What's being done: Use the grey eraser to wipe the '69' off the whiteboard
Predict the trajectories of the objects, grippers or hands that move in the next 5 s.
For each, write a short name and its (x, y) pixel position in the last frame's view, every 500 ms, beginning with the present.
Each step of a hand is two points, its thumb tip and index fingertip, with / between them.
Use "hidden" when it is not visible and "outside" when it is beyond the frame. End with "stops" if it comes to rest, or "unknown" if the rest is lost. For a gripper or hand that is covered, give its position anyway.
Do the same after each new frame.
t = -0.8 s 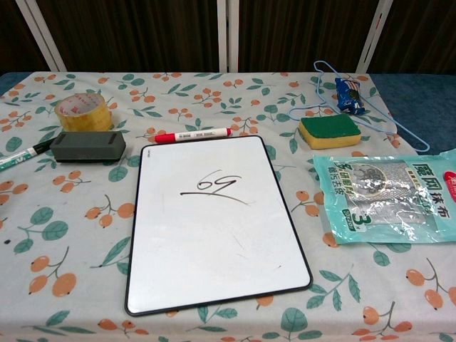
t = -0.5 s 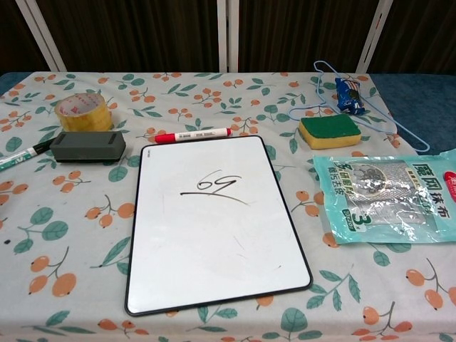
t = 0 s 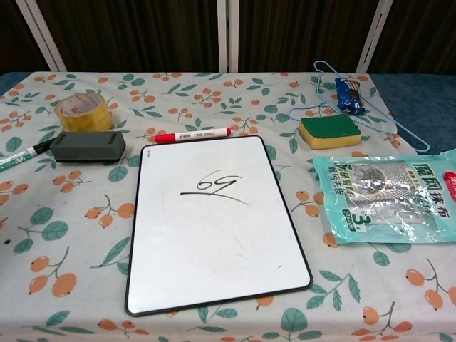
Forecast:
grey whiteboard eraser: (88, 146) (88, 146) (88, 146) (88, 146) (88, 146) (88, 146) (90, 143) (120, 157) (174, 189) (209, 206) (219, 201)
left robot hand: outside (67, 152)/(105, 80) (97, 165)/(127, 112) (95, 164)/(120, 124) (90, 161)/(110, 131) (90, 160)/(107, 133) (95, 154)/(109, 127) (125, 169)/(141, 139) (178, 205)/(197, 171) (214, 224)/(232, 190) (226, 217)/(242, 185)

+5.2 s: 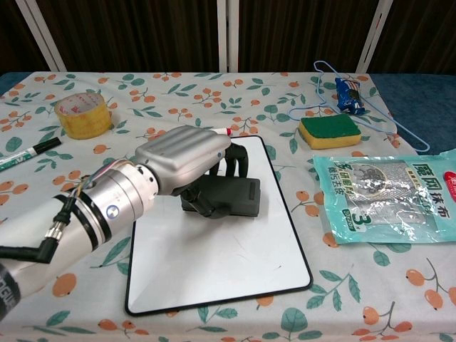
grey whiteboard eraser: (221, 196) (219, 181) (207, 154) (204, 156) (215, 171) (224, 201) (190, 169) (179, 177) (179, 205) (137, 189) (36, 144)
left robot hand: (228, 212)/(243, 180) (227, 195)/(239, 165) (216, 165)/(224, 139) (213, 168)/(222, 141) (224, 185)/(235, 157) (230, 216)/(249, 187) (197, 182)/(211, 153) (187, 190)/(199, 162) (185, 221)/(205, 190) (140, 204)/(163, 172) (36, 157)/(57, 125)

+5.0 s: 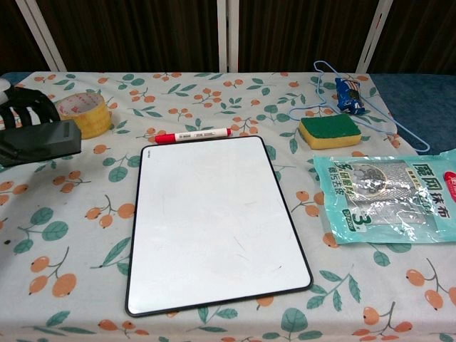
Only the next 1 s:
grey whiteboard eraser: (36, 144) (33, 174) (35, 175)
left robot hand: (36, 157)/(57, 125) (33, 187)/(53, 154) (0, 164)/(32, 95)

